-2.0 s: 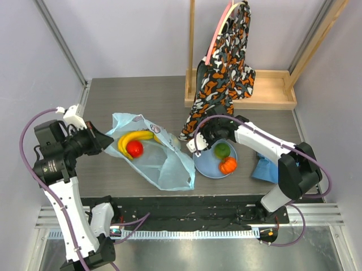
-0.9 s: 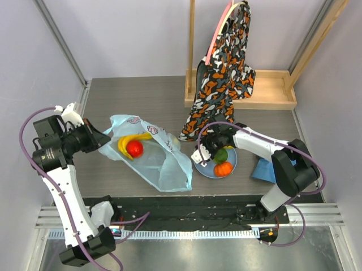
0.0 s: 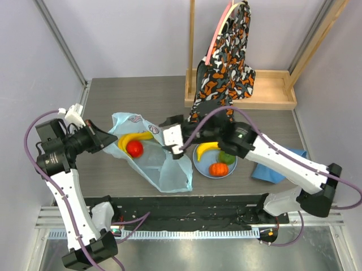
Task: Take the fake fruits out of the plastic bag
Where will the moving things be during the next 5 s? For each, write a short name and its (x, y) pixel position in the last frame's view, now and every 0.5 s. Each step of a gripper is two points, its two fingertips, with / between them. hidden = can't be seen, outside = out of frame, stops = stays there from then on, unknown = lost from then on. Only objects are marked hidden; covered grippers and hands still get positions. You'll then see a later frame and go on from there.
light blue plastic bag: (153, 154) (156, 152) (153, 151) (154, 157) (150, 156) (149, 154) (143, 157) (141, 160) (134, 156) (138, 158) (141, 163)
red round fruit: (135, 148) (136, 149) hidden (144, 161) (140, 160) (143, 159) (142, 159) (142, 159) (140, 159) stops
yellow banana bunch: (132, 141) (132, 142) (136, 147) (136, 154) (133, 150) (132, 149) (127, 152) (126, 156) (129, 152) (132, 148) (124, 156)
robot's left gripper: (116, 137)/(116, 136) (116, 136)/(116, 136) (112, 136)/(112, 136) (112, 145)/(113, 145) (115, 145)/(115, 145) (110, 144)/(110, 144) (99, 154)/(99, 154) (96, 167)/(96, 167) (88, 143)/(88, 143) (97, 139)/(98, 139) (101, 147)/(101, 147)
robot's right gripper: (163, 144)/(160, 125) (150, 155)/(151, 147) (146, 159)/(145, 149) (141, 160)/(137, 144) (131, 157)/(128, 147) (141, 158)/(141, 157) (159, 163)/(159, 163) (156, 160)/(156, 159) (162, 181)/(163, 176) (161, 178)/(162, 171) (136, 156)/(138, 148)

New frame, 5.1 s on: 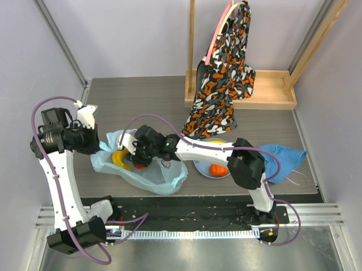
light blue plastic bag: (141, 164) (140, 164) (141, 162) (143, 159) (143, 158) (143, 157) (143, 157) (144, 158) (144, 158) (143, 158) (146, 140)
red round fruit: (140, 161) hidden (146, 155) (150, 131) (189, 140) (219, 150) (213, 156) (207, 163) (204, 164) stops
yellow banana bunch: (122, 158) (124, 157) (125, 153) (128, 151) (128, 150) (128, 150) (129, 150) (130, 150) (129, 150) (127, 150) (140, 140)
robot's left gripper: (101, 147)/(102, 147) (101, 154)/(102, 154) (102, 155)/(102, 155) (105, 155)/(106, 155) (107, 150)/(107, 150) (107, 149)/(108, 149) (108, 150)/(109, 150) (110, 150)/(110, 150) (109, 152)/(110, 152) (107, 146)/(107, 146) (106, 126)/(107, 126)
robot's right gripper: (134, 164)/(135, 157) (132, 167)/(134, 153) (140, 166)/(143, 152) (139, 140)/(143, 123) (187, 136)/(193, 123) (209, 159)/(214, 146) (201, 164)/(204, 151) (199, 171)/(203, 154) (185, 142)/(190, 123) (156, 152)/(160, 134) (159, 105)/(159, 105)

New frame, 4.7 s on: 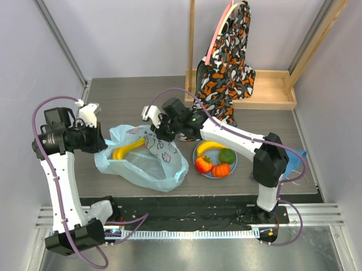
light blue plastic bag: (143, 158) (148, 126) (160, 157) (159, 158) (156, 157) (151, 153) (149, 150) (152, 148) (154, 145) (157, 147) (152, 144)
yellow banana bunch: (127, 150) (150, 132) (145, 150) (145, 150) (143, 151) (141, 151) (139, 149) (141, 144) (170, 138) (202, 146) (212, 139)
yellow mango: hidden (168, 134) (169, 149) (169, 150) (168, 150) (164, 149) (166, 148) (173, 148) (175, 148) (176, 151) (172, 151)
robot's left gripper: (107, 145)/(107, 145) (105, 119)/(105, 119) (111, 152)/(112, 152) (111, 146)/(112, 146) (112, 148)/(112, 148) (111, 152)/(112, 152) (111, 152)/(112, 152) (109, 145)/(109, 145) (109, 140)/(109, 140) (107, 136)/(108, 136) (104, 134)/(105, 134)
robot's right gripper: (158, 138)/(159, 136) (159, 97)/(159, 97) (168, 141)/(174, 126) (154, 135)/(155, 128) (146, 156)/(146, 146) (140, 151)/(141, 136) (150, 149)/(150, 143) (152, 133)/(152, 126) (182, 113)/(184, 105) (215, 139)/(216, 132) (223, 140)/(226, 134)

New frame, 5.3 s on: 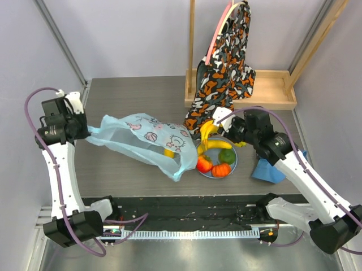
light blue plastic bag: (149, 142) (133, 141) (133, 141) (133, 140) (136, 137) (136, 139) (141, 139) (146, 140) (148, 146) (146, 142) (145, 137)
yellow banana bunch: (218, 134) (221, 144) (219, 145) (217, 146) stops
yellow mango: (170, 151) hidden hidden hidden hidden hidden (158, 145) (163, 141) hidden (163, 147) hidden
robot's left gripper: (87, 131)/(88, 131) (79, 128)/(79, 127) (82, 129)/(82, 129) (84, 128)/(84, 127) (99, 127)/(100, 127) (102, 125)/(102, 125) (104, 137)/(105, 137) (107, 142)/(107, 142) (109, 143)/(109, 143) stops
robot's right gripper: (223, 130)/(226, 124) (221, 142)/(223, 137) (219, 142)/(222, 137) (219, 146)/(226, 133) (178, 121)/(182, 108) (121, 147)/(121, 143) (145, 139)/(147, 136) (150, 140)/(152, 137) (158, 160)/(165, 149) (152, 146)/(163, 134) (156, 144)/(161, 137)

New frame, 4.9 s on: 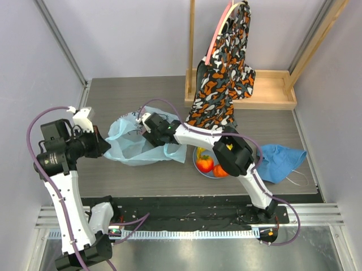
light blue plastic bag: (145, 138) (146, 133) (143, 125) (145, 125) (146, 125) (147, 126) (147, 126) (142, 125) (127, 128) stops
yellow mango: hidden (141, 127) (172, 142) (206, 144) hidden hidden hidden hidden (215, 154) stops
robot's left gripper: (110, 145)/(110, 145) (109, 139)/(109, 139) (106, 131)/(106, 131) (105, 128)/(105, 128) (105, 131)/(105, 131) (104, 133)/(105, 133) (104, 133)/(105, 133) (103, 132)/(104, 132) (74, 125)/(76, 124) (69, 118)/(92, 111) (91, 127)/(109, 119)
robot's right gripper: (157, 145)/(163, 138) (144, 135)/(148, 126) (184, 150)/(186, 139) (226, 155)/(225, 145) (225, 153)/(220, 143) (227, 153)/(221, 144) (228, 157)/(219, 144) (223, 139)/(218, 121) (258, 111)/(276, 98) (246, 113)/(267, 108) (244, 114)/(264, 110)

